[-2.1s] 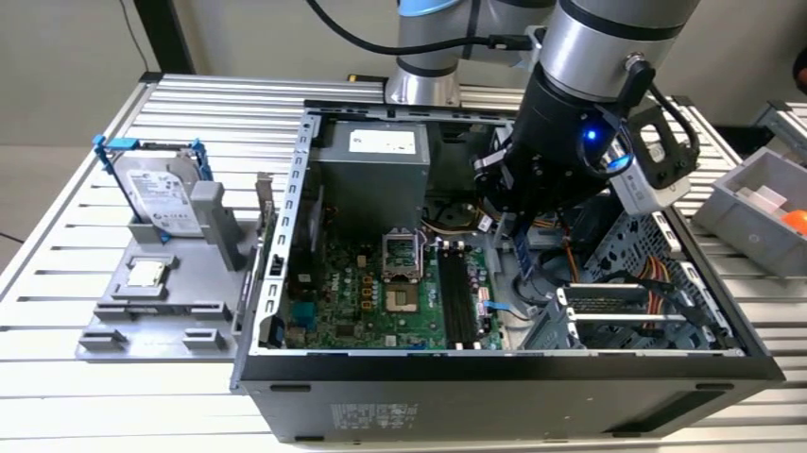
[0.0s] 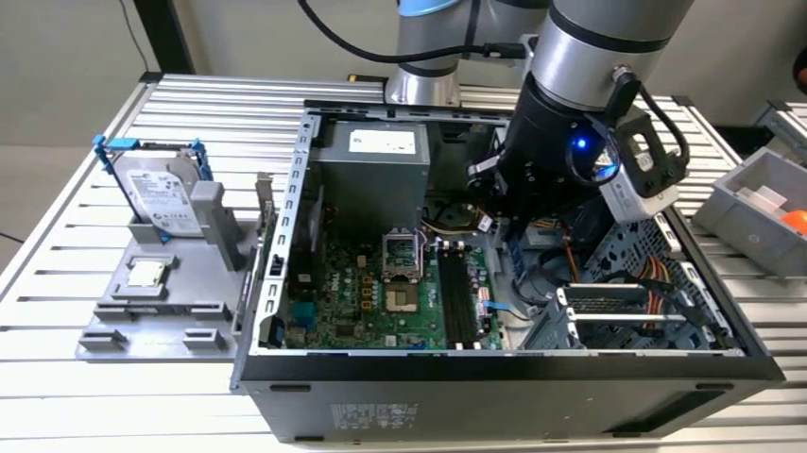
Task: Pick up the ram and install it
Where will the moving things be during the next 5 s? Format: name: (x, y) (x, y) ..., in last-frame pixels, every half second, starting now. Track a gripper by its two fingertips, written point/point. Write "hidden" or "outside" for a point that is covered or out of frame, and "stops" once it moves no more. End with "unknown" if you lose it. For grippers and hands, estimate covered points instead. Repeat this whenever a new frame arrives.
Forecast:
RAM stick: (516, 258) (513, 261) (510, 264) (507, 267) (505, 270) (503, 273) (502, 275) (501, 275) (499, 277) stops
gripper: (509, 235)/(509, 235) (507, 238)/(507, 238) (505, 242)/(505, 242) (503, 245)/(503, 245) (501, 248)/(501, 248) (499, 252)/(499, 252) (498, 252)/(498, 252) (498, 254)/(498, 254) (496, 257)/(496, 257) stops

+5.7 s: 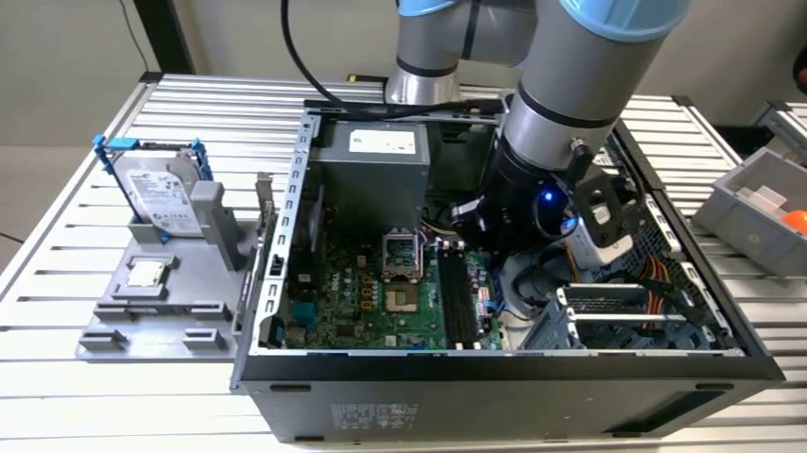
RAM stick: (493, 286) (491, 288) (489, 290) (487, 291) (486, 293) (484, 295) (483, 297) (482, 299) stops
gripper: (491, 265)/(491, 265) (489, 268)/(489, 268) (487, 272)/(487, 272) (486, 273)/(486, 273) (484, 275)/(484, 275) (482, 276)/(482, 276) (480, 278)/(480, 278) (479, 280)/(479, 280) (478, 281)/(478, 281) stops

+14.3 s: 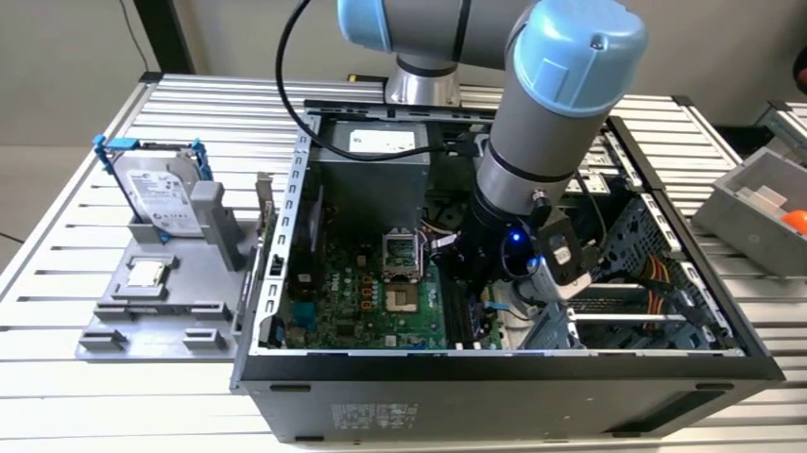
gripper: (507, 287)/(438, 285) (509, 280)/(439, 279) (514, 271)/(442, 269) (515, 270)/(442, 268) (476, 275)/(476, 275) stops

